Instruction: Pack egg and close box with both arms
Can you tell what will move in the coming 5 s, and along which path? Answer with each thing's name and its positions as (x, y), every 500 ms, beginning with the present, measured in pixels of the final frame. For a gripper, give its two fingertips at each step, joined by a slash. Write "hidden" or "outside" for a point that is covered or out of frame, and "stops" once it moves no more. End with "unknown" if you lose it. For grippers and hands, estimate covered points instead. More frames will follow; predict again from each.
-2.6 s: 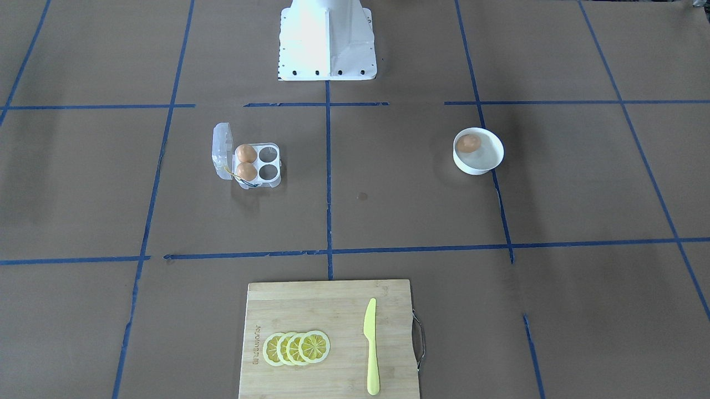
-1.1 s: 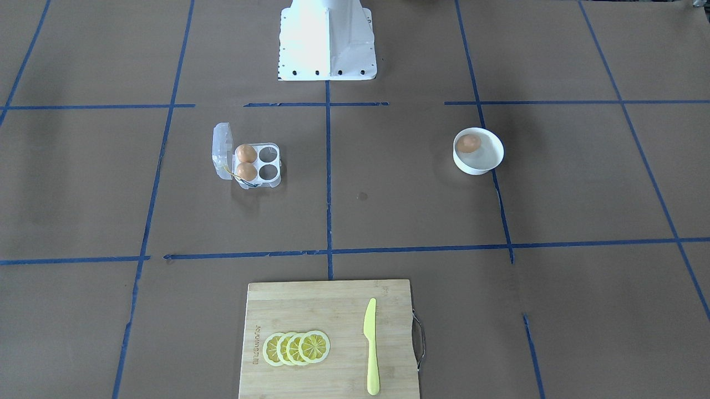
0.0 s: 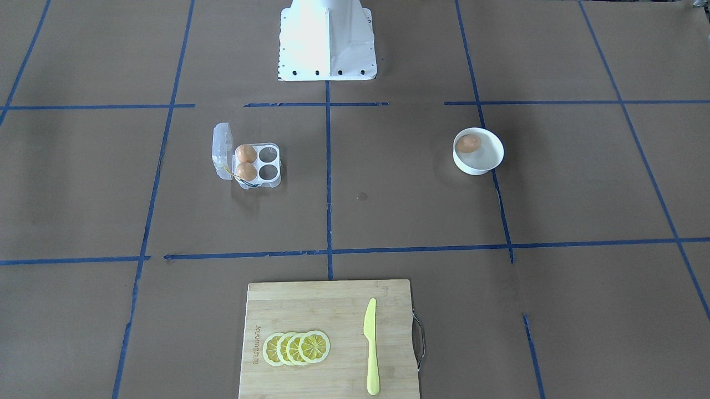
robot's left gripper: outside (629, 177)/(591, 146) (528, 162)/(502, 133) (499, 162)/(479, 138) (487, 160)/(471, 138) (481, 165)/(465, 143) (480, 164)/(465, 142) (481, 163)/(466, 142) (481, 161)/(466, 140) (476, 158)/(462, 136) (476, 157)/(462, 137)

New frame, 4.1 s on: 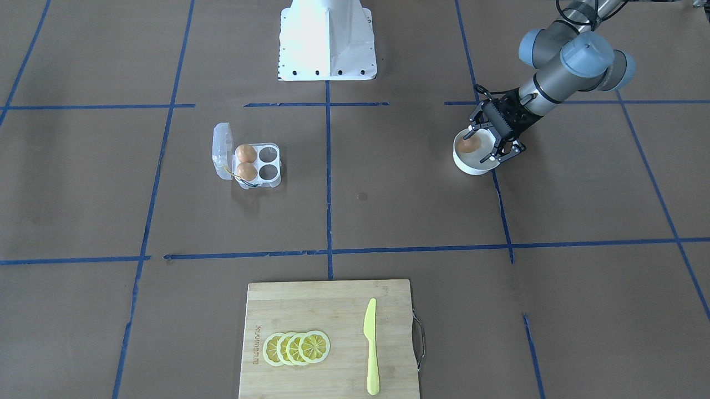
brown egg: (469, 143) (469, 143) (469, 143) (472, 145) (473, 146) (469, 146) (450, 145) (419, 143) (343, 139) (267, 134) (264, 141)
robot's left gripper: (480, 160)/(465, 139) (476, 157)/(462, 136) (476, 157)/(462, 137) (477, 159)/(464, 139) (476, 159)/(465, 142) (473, 156)/(463, 141) (471, 154)/(462, 137) (419, 158)/(412, 140) (335, 149)/(330, 131) (267, 145)/(262, 129) (258, 152)/(252, 137)

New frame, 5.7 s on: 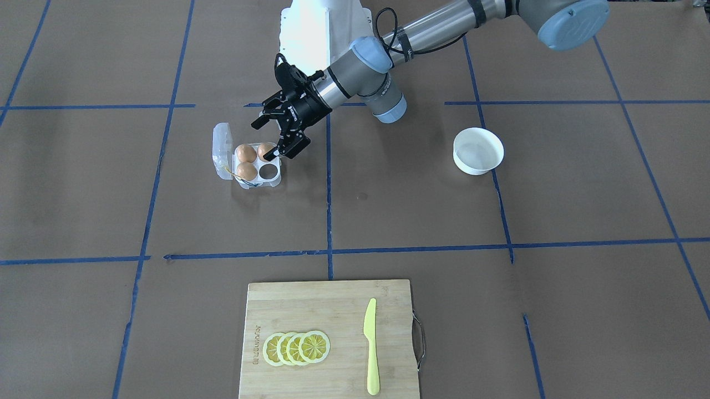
robot's left gripper: (265, 158)/(254, 129) (275, 171)/(261, 140) (374, 191)/(347, 158) (583, 223)/(532, 196) outside outside outside stops
robot's right gripper: outside outside outside outside outside outside outside (98, 171)/(68, 176) (201, 165)/(201, 165) (274, 148)/(274, 148) (229, 168)/(229, 168)

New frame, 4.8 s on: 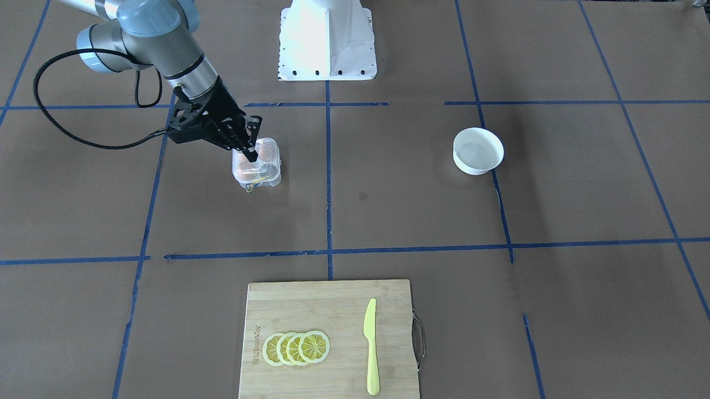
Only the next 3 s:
robot's right gripper: (256, 159)/(256, 159) (153, 183)/(153, 183) outside outside outside stops

